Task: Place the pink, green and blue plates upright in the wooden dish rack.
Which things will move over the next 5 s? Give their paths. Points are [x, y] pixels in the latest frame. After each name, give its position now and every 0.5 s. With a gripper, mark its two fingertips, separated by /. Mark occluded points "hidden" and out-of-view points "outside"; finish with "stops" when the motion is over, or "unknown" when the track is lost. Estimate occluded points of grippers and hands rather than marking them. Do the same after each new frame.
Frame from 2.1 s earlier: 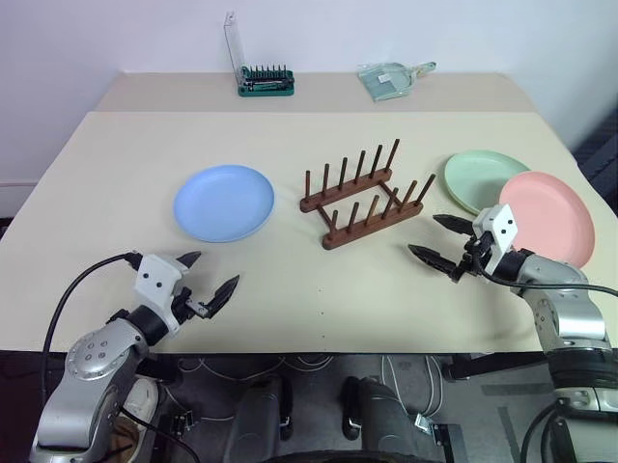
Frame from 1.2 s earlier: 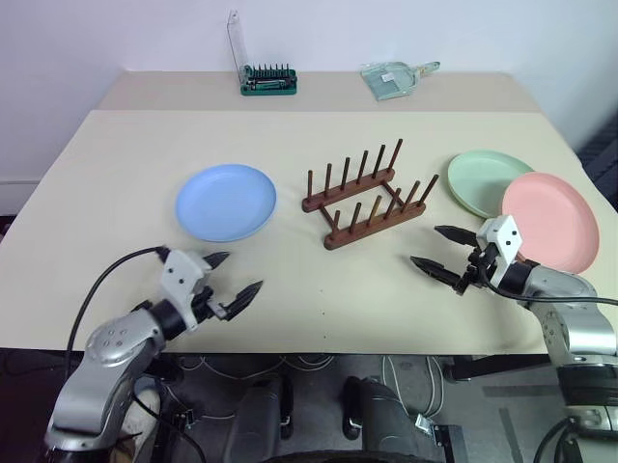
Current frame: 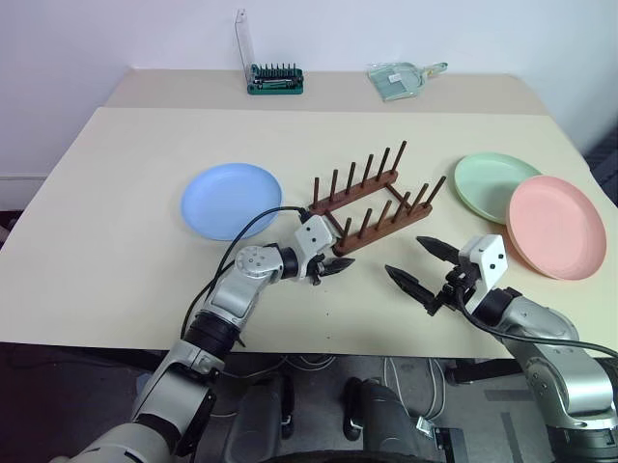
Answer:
wooden dish rack: [375, 205] [386, 225] [392, 243] [392, 240] [391, 237] [387, 225] [382, 212] stops
pink plate: [551, 224] [551, 224] [551, 224] [551, 224] [551, 224] [551, 224] [551, 224] [554, 225] [559, 228] [551, 197] [489, 103]
left gripper: [335, 238]/[355, 259] [342, 258]/[349, 270] [340, 260]/[345, 287] [340, 267]/[343, 284] [340, 274]/[342, 280] [336, 262]/[339, 266] [330, 248]/[333, 252] [325, 256]/[327, 259] [327, 262]/[328, 265] stops
right gripper: [384, 265]/[416, 237] [398, 287]/[427, 258] [418, 310]/[444, 280] [424, 295]/[440, 277] [430, 281]/[435, 274] [429, 266]/[432, 262] [427, 254]/[430, 250] [459, 256]/[467, 247] [494, 258]/[498, 250] [514, 232]/[518, 226] [474, 142]/[484, 138]

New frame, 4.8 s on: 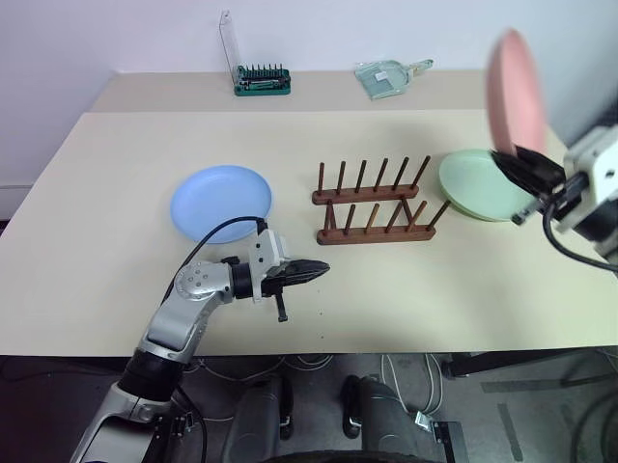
pink plate: [516, 99] [450, 108] [455, 108] [457, 135] [447, 165] [443, 171] stops
green plate: [493, 185] [493, 185] [493, 185] [493, 185] [493, 185] [493, 185] [493, 185] [514, 183] [595, 60] [488, 56] [417, 94]
right gripper: [491, 152]/[502, 148] [450, 127]/[458, 123] [463, 120]/[471, 118] [470, 138]/[477, 137] [472, 144]/[478, 144] [501, 169]/[536, 154] [474, 212]/[501, 195] [483, 216]/[492, 208] [558, 98]/[570, 94] [485, 83]/[496, 80] [431, 103]/[440, 102]

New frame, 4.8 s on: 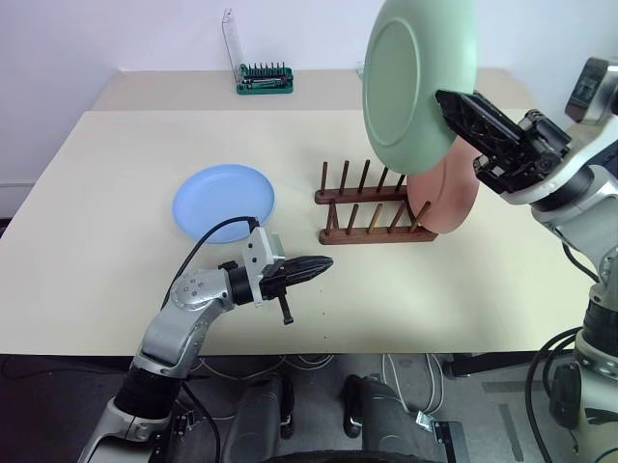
green plate: [420, 78] [412, 118] [403, 157] [395, 171] stops
blue plate: [224, 203] [224, 203] [224, 203] [224, 203] [224, 203] [222, 201] [225, 153] [240, 98] [287, 73] [299, 84] [292, 73]
left gripper: [332, 258]/[334, 262] [332, 258]/[333, 262] [331, 258]/[332, 261] [330, 256]/[332, 259] [268, 231]/[278, 226] [174, 203]/[184, 196] [171, 150]/[175, 148] [177, 83]/[182, 81] [216, 44]/[222, 42] [209, 47]/[234, 39] [128, 58]/[185, 42]
right gripper: [436, 93]/[445, 91] [423, 119]/[432, 118] [411, 145]/[418, 145] [407, 131]/[421, 127] [386, 132]/[411, 104] [341, 185]/[366, 126] [332, 199]/[354, 140] [320, 202]/[339, 142] [288, 177]/[299, 124] [282, 169]/[284, 155] [277, 150]/[282, 141]

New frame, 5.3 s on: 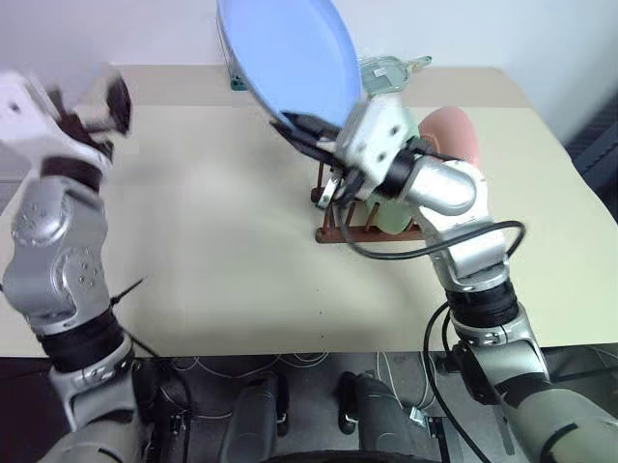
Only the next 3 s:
blue plate: [289, 54] [308, 85] [327, 123] [335, 138] [336, 165] [336, 171] [336, 171]
left gripper: [56, 87]/[117, 74] [215, 218]/[252, 244] [240, 233]/[273, 264] [244, 231]/[276, 262] [244, 231]/[277, 262] [246, 231]/[278, 261] [231, 231]/[263, 259]
right gripper: [269, 123]/[281, 112] [304, 95]/[313, 92] [324, 106]/[330, 106] [332, 113]/[338, 112] [327, 113]/[334, 112] [337, 114]/[366, 91] [459, 187]/[493, 156]

